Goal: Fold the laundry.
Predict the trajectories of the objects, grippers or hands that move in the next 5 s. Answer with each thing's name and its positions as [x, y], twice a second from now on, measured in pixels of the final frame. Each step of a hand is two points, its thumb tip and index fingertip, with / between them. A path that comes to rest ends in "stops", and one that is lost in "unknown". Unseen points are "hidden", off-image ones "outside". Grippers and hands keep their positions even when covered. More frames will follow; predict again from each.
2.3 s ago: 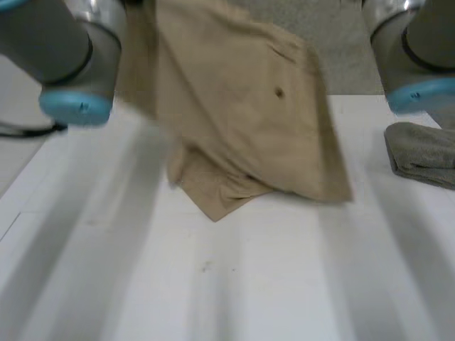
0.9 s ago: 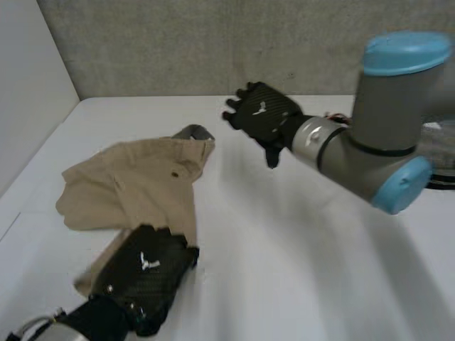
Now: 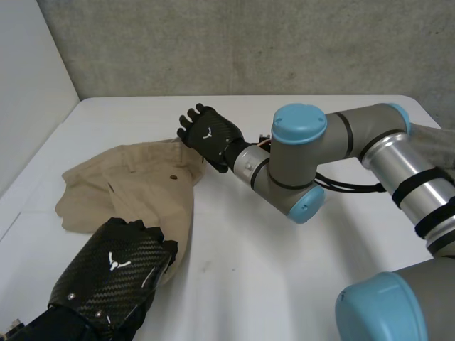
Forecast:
khaki shorts: [134, 200] [133, 203] [133, 206] [134, 209] [135, 211] [213, 209] [243, 222] [250, 229] [238, 153] [254, 162] [257, 85]
left robot hand: [166, 266]/[174, 247] [168, 269]/[175, 250] [162, 250]/[171, 232] [163, 244]/[173, 225] [165, 238]/[174, 219] [169, 212]/[178, 185] [174, 216]/[185, 186] [175, 221]/[187, 192] [131, 117]/[141, 88] [139, 106]/[151, 76] outside
right robot hand: [216, 169]/[180, 134] [201, 185]/[167, 147] [196, 174]/[181, 151] [183, 188]/[167, 169] [170, 202]/[153, 187] [280, 180]/[264, 159] [324, 198]/[286, 139] [312, 215]/[262, 177] [370, 108]/[340, 81] [373, 105]/[350, 79] outside

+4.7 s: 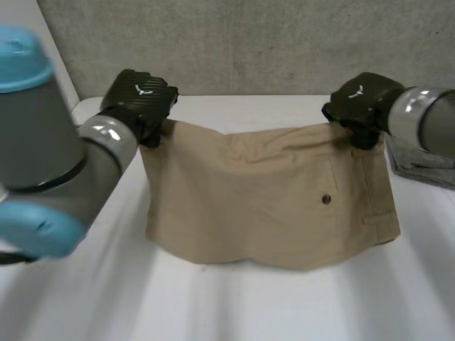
khaki shorts: [269, 193] [249, 13] [250, 115] [250, 169] [252, 222] [243, 219] [255, 198] [252, 198] [249, 198] stops
left robot hand: [159, 134]/[173, 102] outside [159, 97]/[165, 68] [152, 165]/[159, 136] [110, 250]/[127, 223] [161, 189]/[176, 163] [195, 146]/[204, 124] [195, 166]/[206, 132] [195, 186]/[207, 141] [194, 205]/[206, 149] [183, 210]/[202, 148]
right robot hand: [353, 141]/[328, 114] outside [336, 91]/[322, 60] [339, 163]/[321, 135] [367, 273]/[338, 249] [351, 235]/[326, 210] [355, 188]/[343, 161] [361, 206]/[345, 166] [367, 224]/[346, 172] [370, 241]/[346, 178] [326, 256]/[315, 196]

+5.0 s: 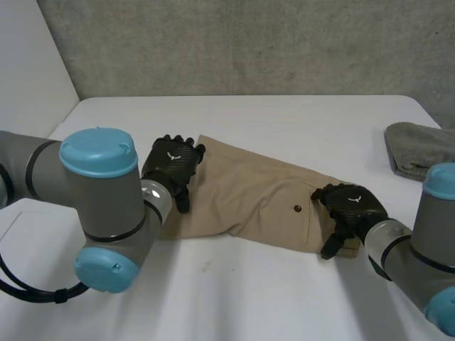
khaki shorts: [247, 198] [287, 203] [264, 209] [255, 212] [255, 212] [254, 212] [253, 212] [252, 212] [248, 203] [247, 194] [278, 183]
left robot hand: [183, 210]/[202, 148] [171, 211]/[187, 147] [167, 192]/[178, 125] [197, 196]/[208, 131] [227, 230]/[236, 172] [218, 230]/[224, 170] [203, 221]/[211, 155] [187, 212]/[197, 140] stops
right robot hand: [326, 256]/[315, 196] [392, 216]/[378, 184] [259, 217]/[251, 186] [266, 213]/[234, 158] [287, 222]/[269, 170] [291, 234]/[275, 181] [286, 246]/[268, 188] [280, 258]/[260, 195] [276, 236]/[258, 180] [274, 211]/[258, 177] [308, 193]/[291, 163]

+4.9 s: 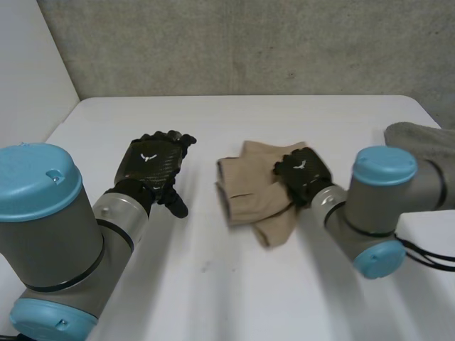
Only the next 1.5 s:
khaki shorts: [263, 189] [339, 161] [409, 144] [430, 141]
right robot hand: [293, 200]/[277, 170] [366, 163]/[350, 135] [433, 152]/[428, 123] [454, 151]/[449, 121]

